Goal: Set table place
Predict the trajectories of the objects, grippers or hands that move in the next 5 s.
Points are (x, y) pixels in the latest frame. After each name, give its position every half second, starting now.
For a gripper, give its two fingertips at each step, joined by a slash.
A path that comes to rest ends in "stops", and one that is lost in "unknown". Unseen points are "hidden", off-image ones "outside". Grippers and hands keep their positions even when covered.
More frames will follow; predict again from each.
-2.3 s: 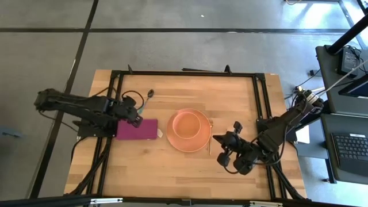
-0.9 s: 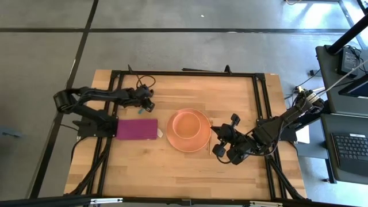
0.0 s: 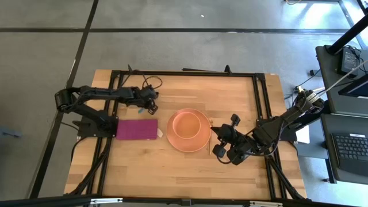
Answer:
spoon with blue handle: (147, 101) (145, 110) (159, 122) (174, 122) (178, 121) (180, 125) stops
robot's left gripper: (150, 103)/(150, 103) (148, 105)/(148, 105) (162, 125)/(162, 125) (177, 124)/(177, 124) (178, 120)/(178, 120) (182, 124)/(182, 125) (181, 122)/(181, 123) (178, 111)/(178, 111) (144, 87)/(145, 89) (101, 67)/(101, 69) (104, 74)/(105, 74)
robot's right gripper: (211, 129)/(211, 128) (211, 128)/(211, 127) (212, 125)/(213, 125) (216, 122)/(216, 121) (225, 120)/(225, 120) (225, 120)/(225, 120) (225, 120)/(225, 120) (229, 128)/(229, 128) (228, 127)/(228, 126) (233, 111)/(233, 111) (250, 97)/(250, 97)

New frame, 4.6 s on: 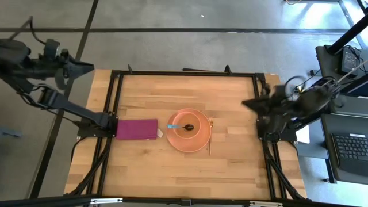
robot's left gripper: (97, 67)/(97, 69) (108, 75)/(108, 76) (134, 98)/(134, 99) (146, 110)/(146, 110) (137, 111)/(137, 112) (138, 114)/(137, 115) (137, 120)/(135, 122) (139, 122)/(138, 123) (138, 119)/(138, 120) (141, 118)/(141, 118) (144, 120)/(143, 121)
robot's right gripper: (240, 104)/(240, 104) (248, 97)/(248, 97) (238, 104)/(238, 104) (230, 110)/(230, 110) (238, 107)/(238, 107) (232, 108)/(232, 108) (232, 112)/(232, 112) (237, 111)/(236, 111) (235, 113)/(235, 112) (235, 113)/(234, 113) (232, 115)/(232, 115)

